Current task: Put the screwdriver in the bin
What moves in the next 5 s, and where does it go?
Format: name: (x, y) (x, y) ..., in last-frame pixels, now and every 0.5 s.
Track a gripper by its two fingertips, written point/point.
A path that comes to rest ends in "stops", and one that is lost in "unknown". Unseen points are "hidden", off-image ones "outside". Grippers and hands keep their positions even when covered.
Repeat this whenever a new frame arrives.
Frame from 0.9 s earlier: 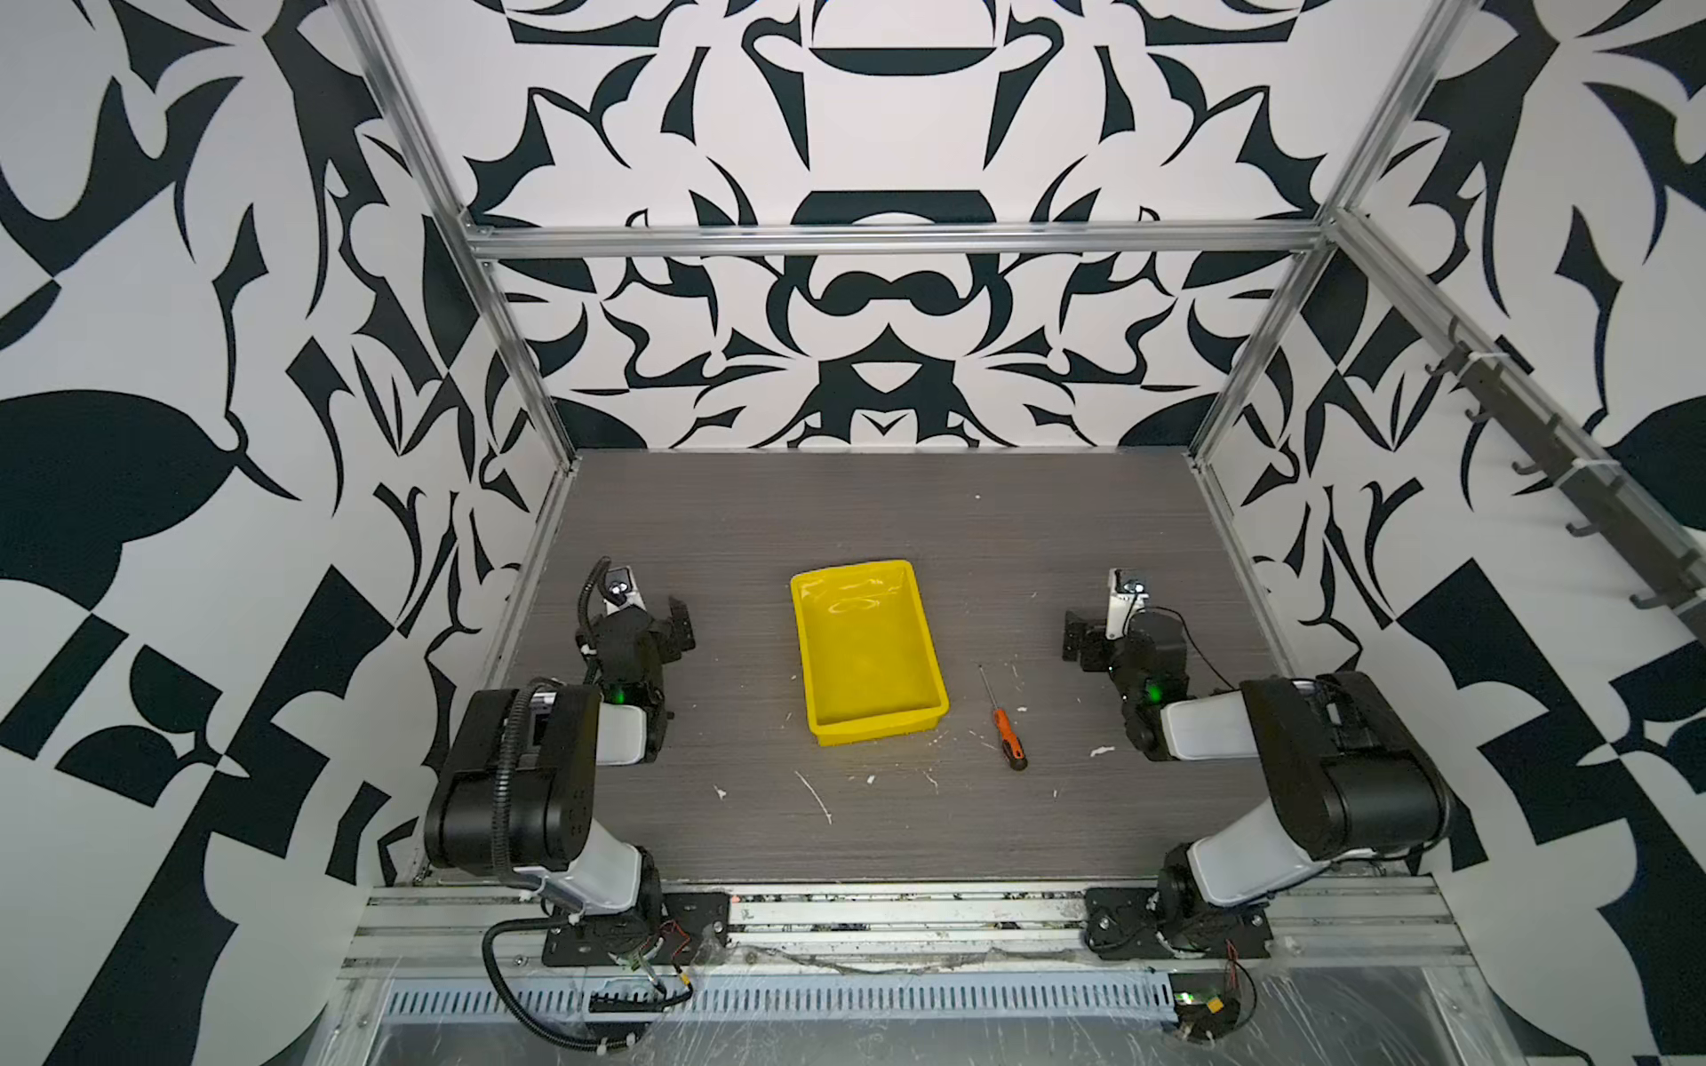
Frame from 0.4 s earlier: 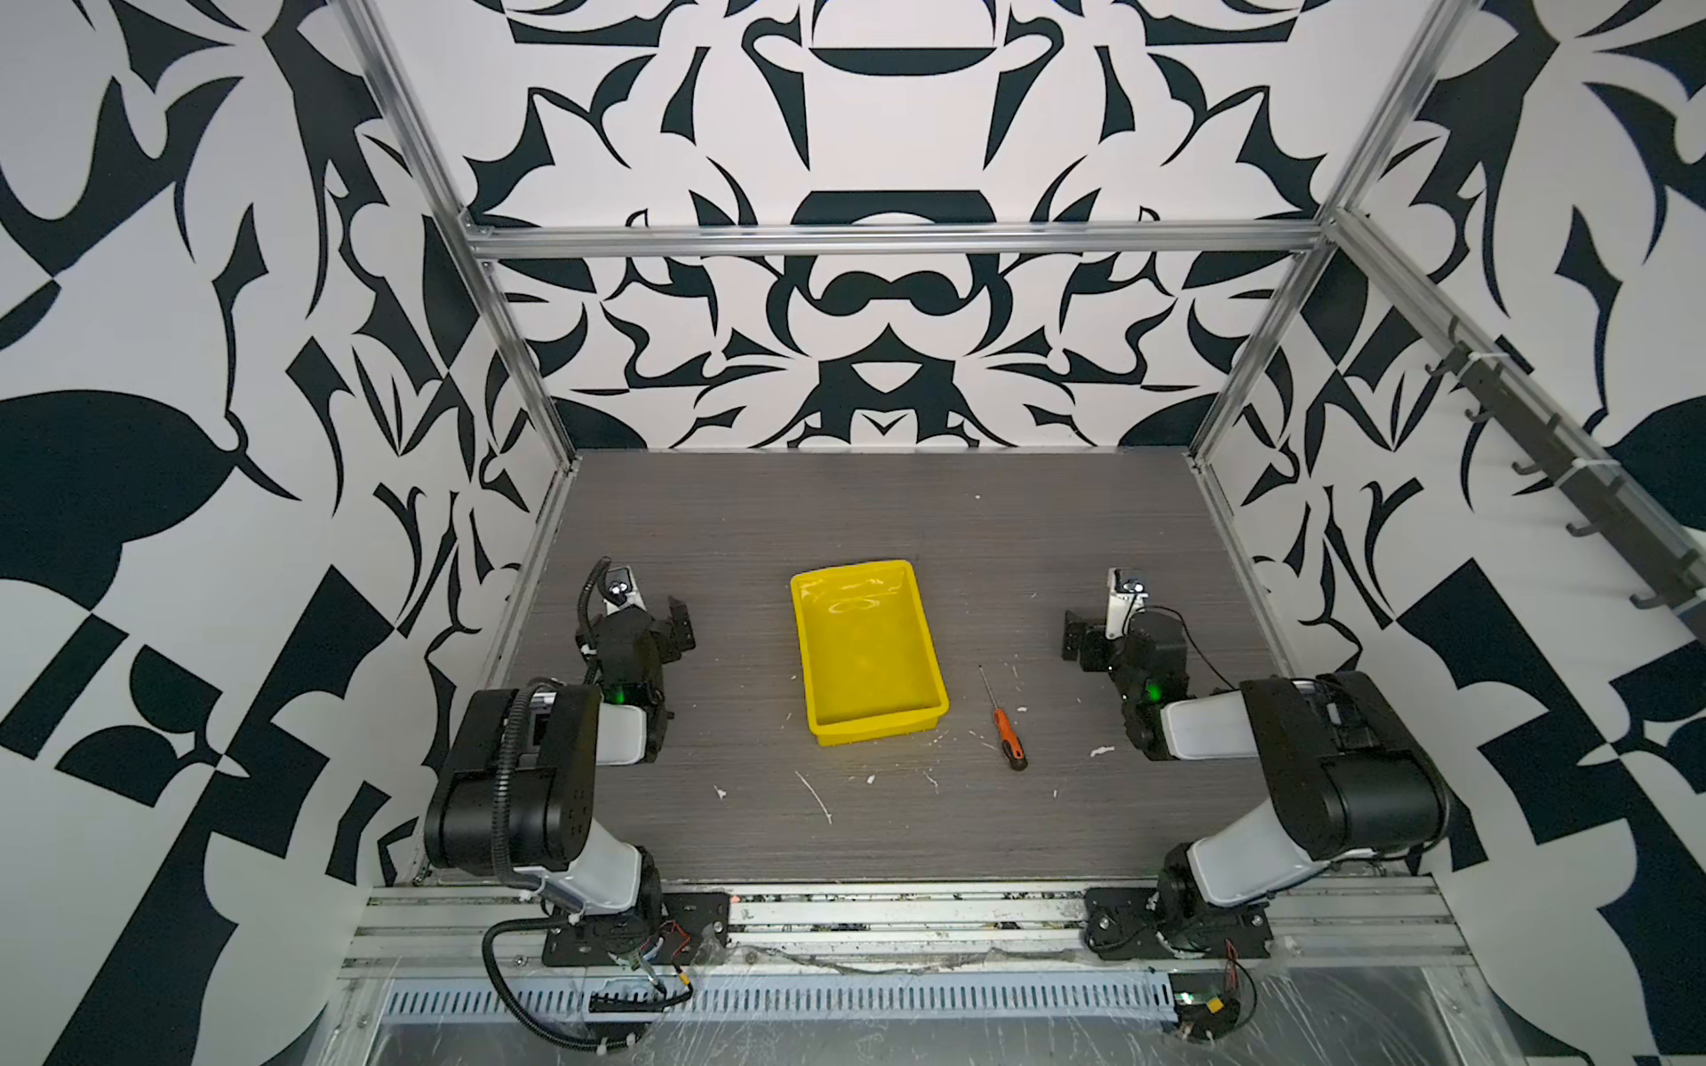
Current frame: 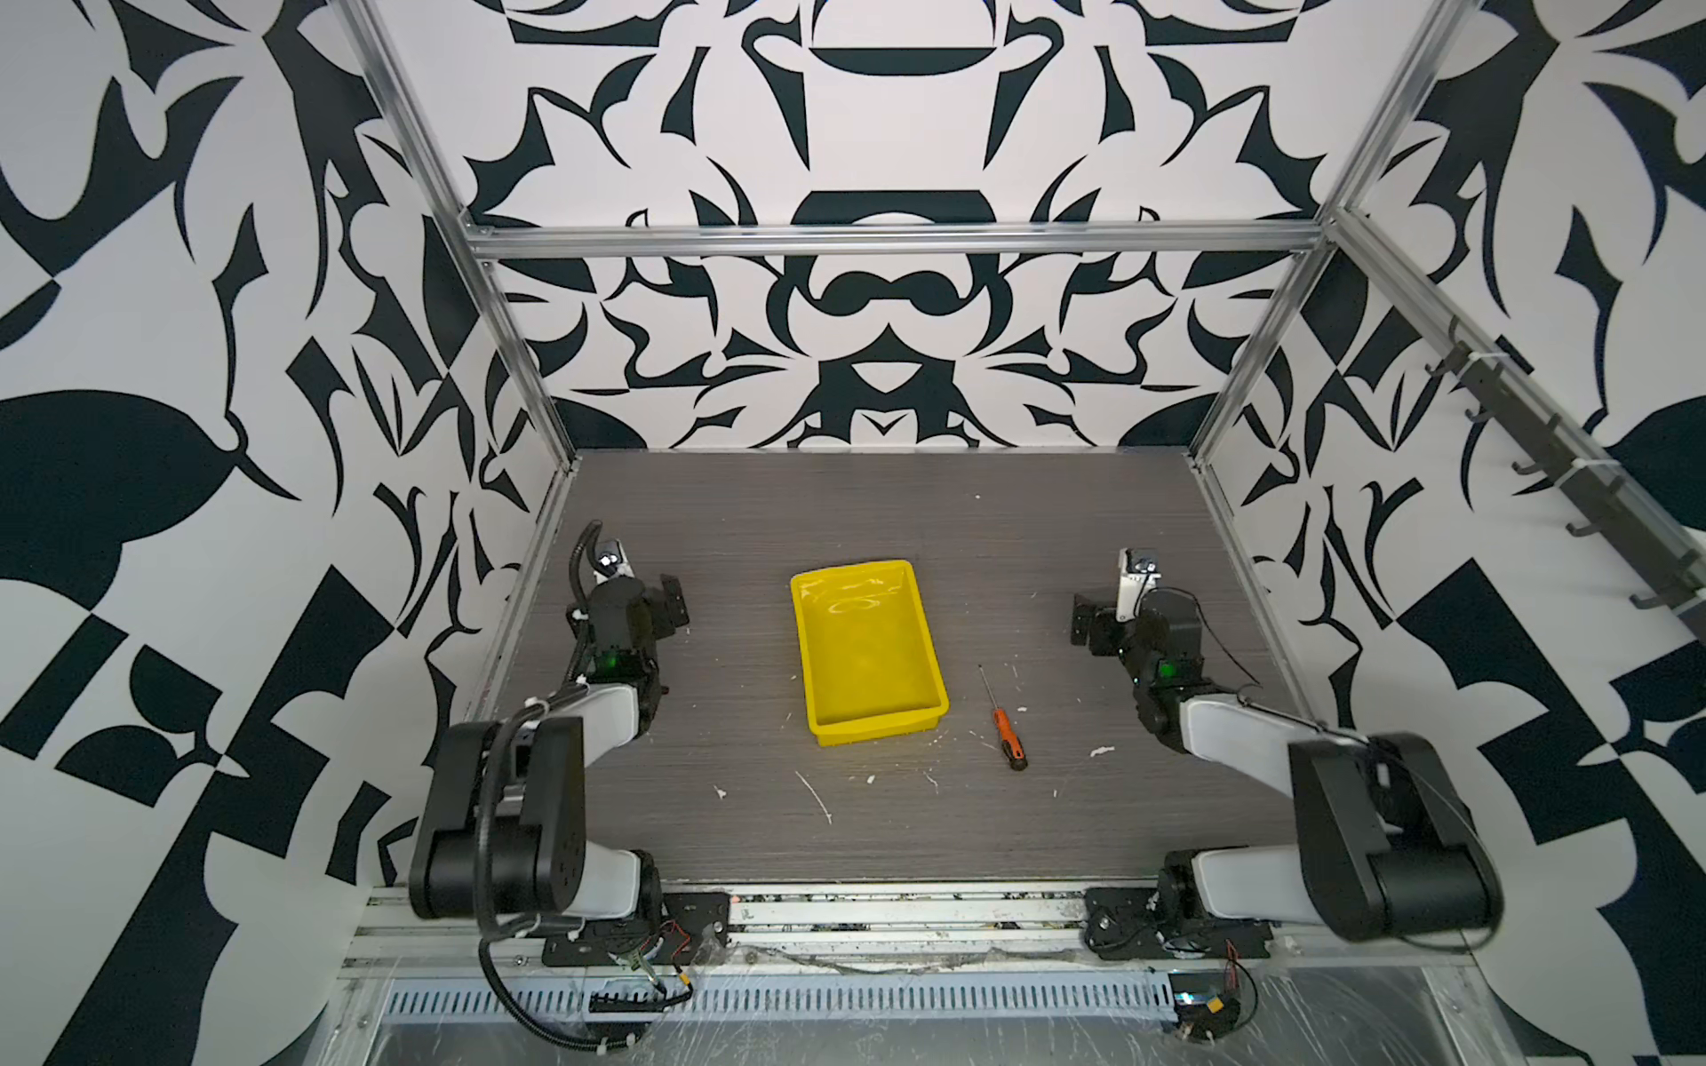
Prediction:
orange-handled screwdriver: (1008, 733) (1008, 733) (1008, 733) (981, 717) (936, 690) (897, 671) (875, 682) (858, 690) stops
left gripper: (669, 578)/(685, 621) (672, 533)/(701, 576) (710, 575)/(735, 618) (731, 607)/(752, 652) (741, 632)/(758, 680) (747, 651)/(760, 702) (735, 642)/(750, 694) (722, 634)/(737, 687) (706, 634)/(719, 683) (692, 632)/(703, 677) (688, 619)/(699, 665)
right gripper: (1077, 600)/(1074, 640) (1016, 645)/(1018, 696) (993, 698)/(1001, 745) (961, 700)/(972, 742) (923, 668)/(934, 704) (889, 640)/(900, 673) (871, 628)/(884, 669) (877, 619)/(892, 666) (984, 621)/(990, 665) (1070, 623)/(1069, 663) (1072, 617)/(1070, 658)

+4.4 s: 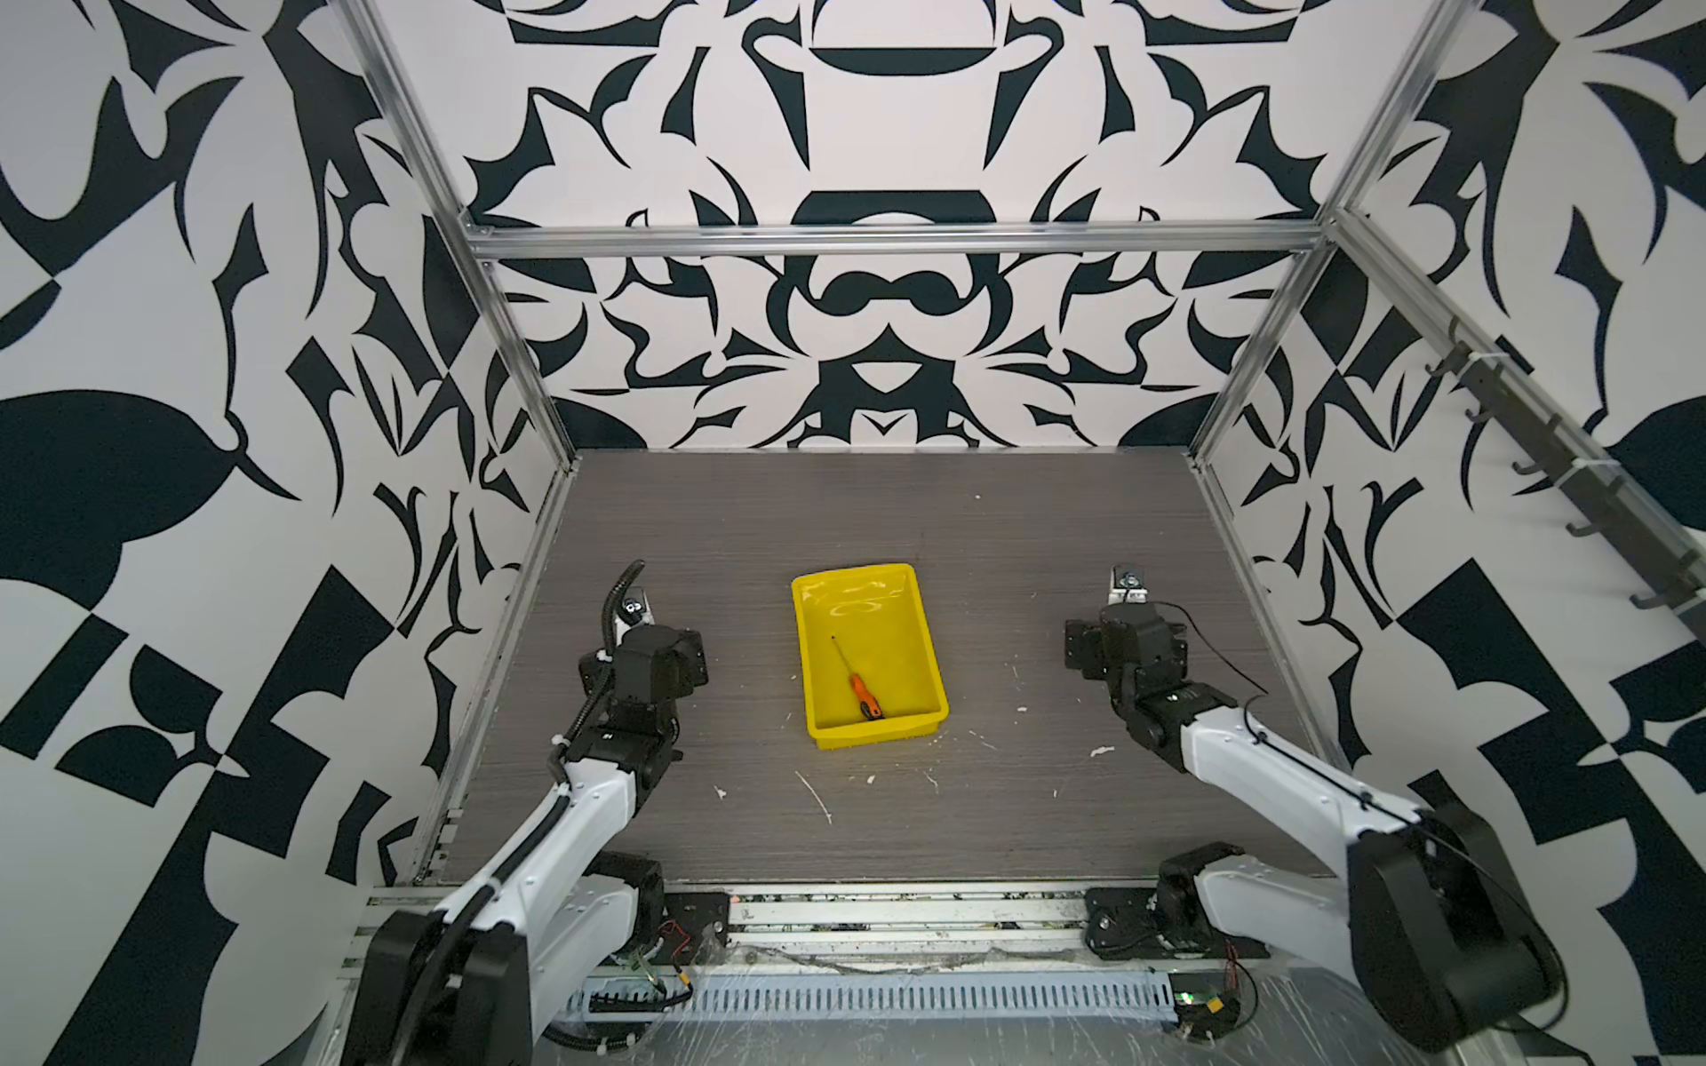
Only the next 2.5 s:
left gripper: (693, 634)/(704, 680) (689, 622)/(700, 667) (684, 609)/(697, 655) stops

